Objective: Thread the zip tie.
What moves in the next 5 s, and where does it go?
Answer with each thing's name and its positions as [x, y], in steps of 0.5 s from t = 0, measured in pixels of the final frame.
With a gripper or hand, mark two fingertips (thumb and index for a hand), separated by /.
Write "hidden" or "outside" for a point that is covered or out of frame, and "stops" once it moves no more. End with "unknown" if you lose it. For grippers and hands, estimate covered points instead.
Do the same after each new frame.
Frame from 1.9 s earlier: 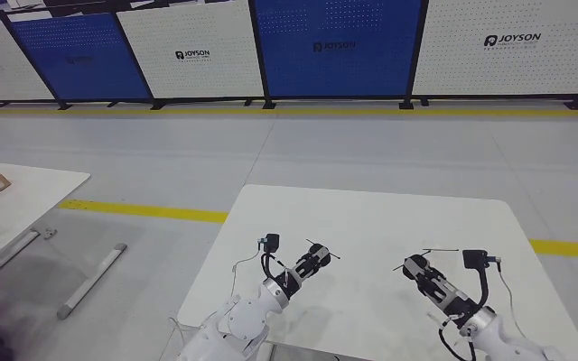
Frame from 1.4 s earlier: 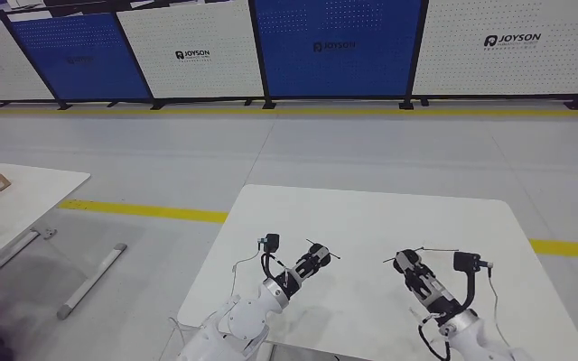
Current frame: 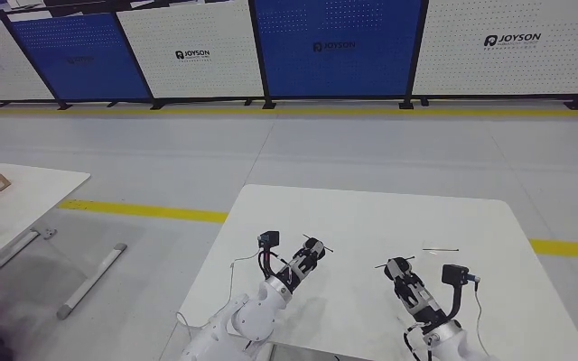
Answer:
black zip tie: [318, 243] [318, 243] [318, 243] [318, 243] [321, 240] [327, 241] [335, 246] stops
black zip tie: [395, 263] [367, 265] [376, 264] [372, 266] [373, 263] [380, 257] [384, 253] [375, 255] [371, 255] stops
robot's left gripper: [322, 241]/[322, 240] [322, 241]/[322, 240] [322, 241]/[322, 240] [322, 241]/[322, 240] [323, 239]/[323, 239] [334, 242]/[334, 242] [340, 244]/[340, 244] stops
robot's right gripper: [388, 260]/[388, 260] [361, 263]/[361, 263] [365, 260]/[365, 260] [361, 264]/[361, 264] [372, 254]/[372, 254] [376, 256]/[376, 256] [378, 251]/[378, 251] [369, 252]/[370, 252] [366, 252]/[366, 252] [366, 252]/[366, 252] [367, 246]/[367, 246]

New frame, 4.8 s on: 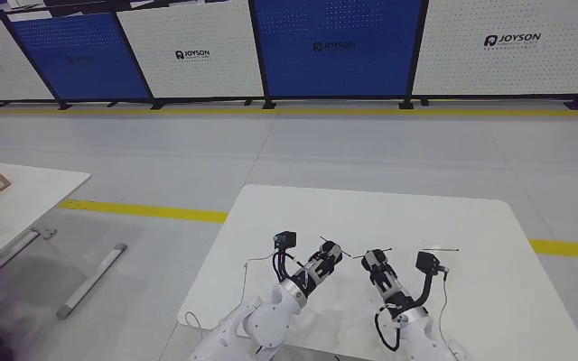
robot's right gripper: [366, 251]/[367, 251] [365, 245]/[365, 245] [365, 245]/[365, 245] [362, 247]/[362, 247] [364, 247]/[364, 247] [361, 248]/[361, 248] [357, 249]/[357, 249] [358, 249]/[358, 250] [362, 251]/[363, 251] [366, 252]/[367, 252] [391, 257]/[391, 257]

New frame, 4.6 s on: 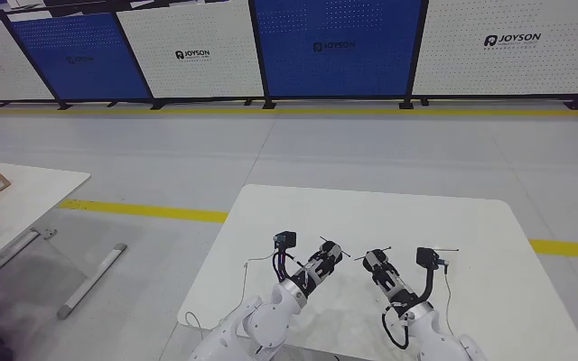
black zip tie: [373, 254] [383, 259] [393, 264] [387, 264] [382, 260] [380, 257] [377, 256] [377, 256] [375, 256] stops
robot's right gripper: [366, 252]/[367, 252] [391, 262]/[391, 262] [390, 263]/[390, 263] [381, 260]/[381, 260] [377, 258]/[377, 258] [375, 254]/[375, 254] [372, 253]/[372, 253] [371, 253]/[371, 253] stops

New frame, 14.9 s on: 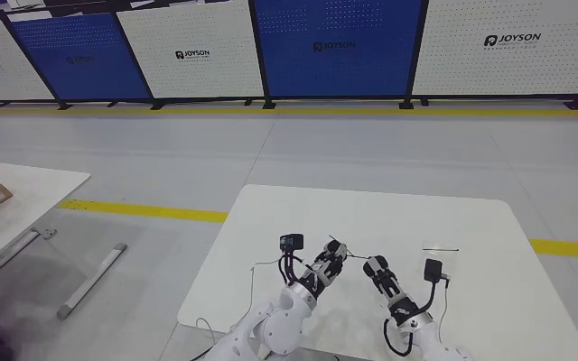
black zip tie: [366, 258] [366, 256] [366, 254] [368, 250] [369, 247] [369, 247] [370, 249] [371, 250] [374, 253] [374, 254] [368, 251]
robot's right gripper: [368, 257]/[369, 257] [369, 259]/[369, 259] [367, 258]/[371, 266] [375, 259]/[380, 273] [366, 267]/[392, 266] [363, 262]/[401, 261] [357, 262]/[397, 261] [355, 259]/[377, 257] [354, 258]/[372, 256] [356, 257]/[368, 256] [363, 257]/[364, 257]

